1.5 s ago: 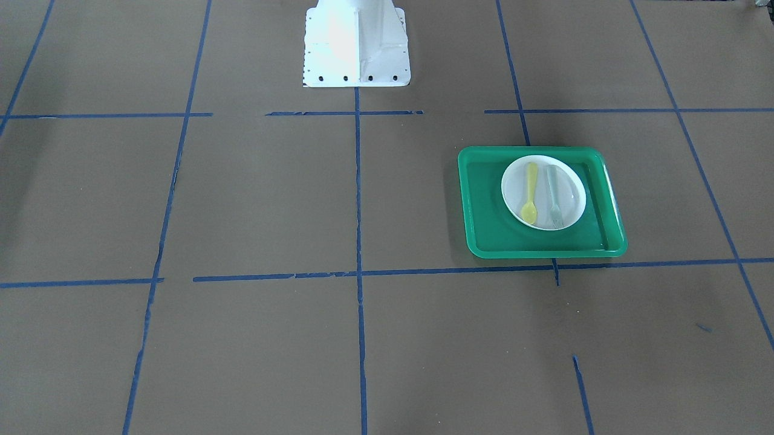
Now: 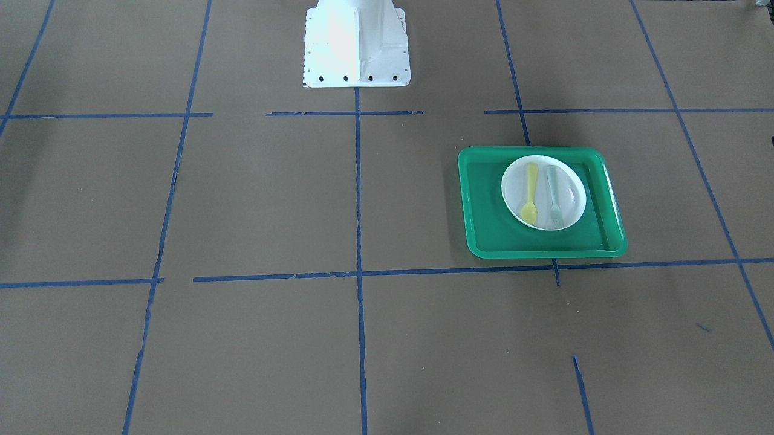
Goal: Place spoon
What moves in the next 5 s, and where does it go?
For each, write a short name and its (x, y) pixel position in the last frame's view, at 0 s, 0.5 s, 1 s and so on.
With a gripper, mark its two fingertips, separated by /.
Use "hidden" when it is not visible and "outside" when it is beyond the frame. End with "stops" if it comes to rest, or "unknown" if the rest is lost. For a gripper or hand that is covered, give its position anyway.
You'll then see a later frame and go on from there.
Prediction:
yellow plastic spoon: (530, 195) (530, 195) (530, 195) (530, 195) (530, 195) (530, 195) (530, 195) (527, 192) (525, 189) (520, 187) (502, 189)
robot's left gripper: outside/(772, 144) (736, 173)/(694, 156) (655, 196)/(611, 184) (595, 204)/(552, 194) (566, 206)/(528, 196) (552, 202)/(519, 193) (546, 201)/(519, 194) (541, 200)/(517, 193) (527, 193)/(521, 191) (521, 184)/(514, 183) (492, 191)/(485, 192)

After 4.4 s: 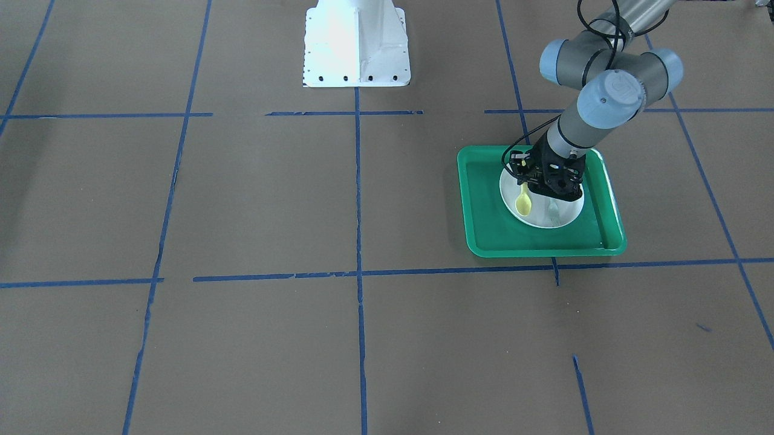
yellow plastic spoon: (522, 187) (507, 188) (487, 192) stops
robot's left gripper: (524, 187)/(517, 185) (499, 188)/(493, 188) (481, 194)/(475, 195) (481, 195)/(473, 195) (509, 199)/(477, 200) (592, 207)/(556, 208) outside/(741, 192) outside outside outside outside

